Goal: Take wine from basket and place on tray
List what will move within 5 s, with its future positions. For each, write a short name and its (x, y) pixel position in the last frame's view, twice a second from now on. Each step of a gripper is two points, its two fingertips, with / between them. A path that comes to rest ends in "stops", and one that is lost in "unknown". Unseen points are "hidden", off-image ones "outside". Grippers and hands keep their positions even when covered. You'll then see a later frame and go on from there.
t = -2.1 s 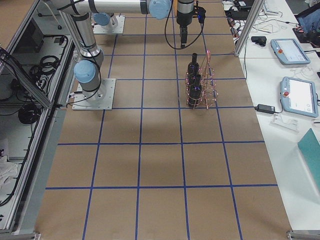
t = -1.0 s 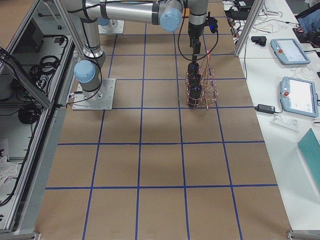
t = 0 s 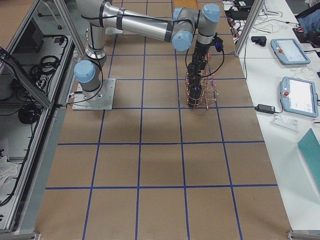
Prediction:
dark wine bottle: (194, 82) (194, 79) (195, 76) (189, 69) (180, 61) (172, 53) (168, 44) (165, 36) stops
robot's right gripper: (196, 62)/(199, 72) (195, 66)/(196, 71) (196, 62)/(197, 66) (190, 47)/(191, 51) (179, 41)/(180, 45) (172, 35)/(173, 38) (169, 24)/(168, 27) (164, 19)/(164, 21) stops

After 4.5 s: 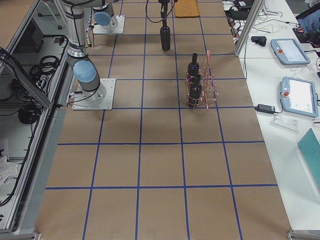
robot's left gripper: outside outside outside outside outside/(173, 4) (169, 11)/(170, 19) (167, 16)/(167, 24) (165, 18)/(165, 25) (167, 19)/(167, 26) stops
robot's right gripper: (165, 20)/(164, 23) (166, 20)/(165, 23) (168, 14)/(167, 21) (176, 20)/(177, 28) (179, 28)/(181, 37) stops

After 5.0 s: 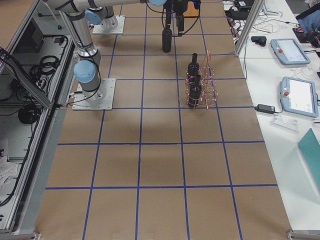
robot's left gripper: (168, 19)/(169, 26) (168, 20)/(168, 25) (168, 21)/(168, 24) outside outside outside outside outside outside outside outside

